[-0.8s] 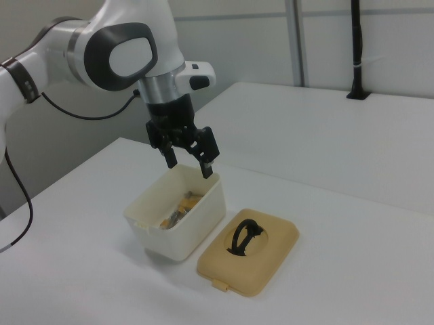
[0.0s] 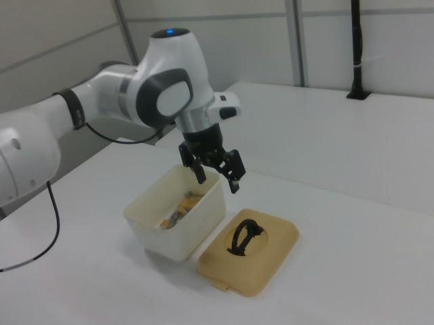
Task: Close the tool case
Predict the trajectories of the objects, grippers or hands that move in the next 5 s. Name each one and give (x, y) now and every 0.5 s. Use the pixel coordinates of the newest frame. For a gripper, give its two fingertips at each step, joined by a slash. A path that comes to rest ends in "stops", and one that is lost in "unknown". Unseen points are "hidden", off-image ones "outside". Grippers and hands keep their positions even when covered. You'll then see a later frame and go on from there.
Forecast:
tan lid with black handle: (248, 252) (248, 252) (248, 252) (248, 252) (248, 252) (243, 242) (238, 232) (233, 222) (217, 210) (200, 199) (186, 193)
gripper: (235, 191)/(205, 183) (246, 207)/(218, 198) (253, 219)/(225, 210) (252, 231)/(226, 222) (247, 232)/(233, 228) (245, 229)/(242, 228) (241, 223)/(238, 222) (232, 199)/(228, 198) (216, 192)/(213, 191) (194, 175)/(191, 174) (177, 171)/(174, 170)

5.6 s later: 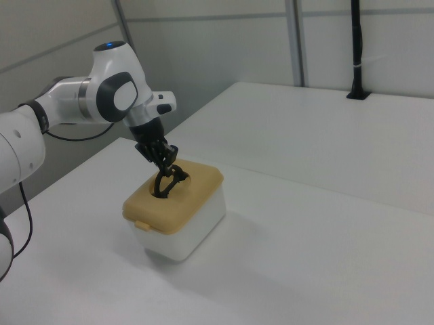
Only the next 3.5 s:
gripper: (171, 175)/(168, 175) (170, 175)/(162, 173) (172, 173)/(152, 168) (175, 165)/(150, 160) (205, 180)/(177, 173) (221, 189)/(192, 181) (232, 191)/(203, 181) (234, 189)/(205, 179)

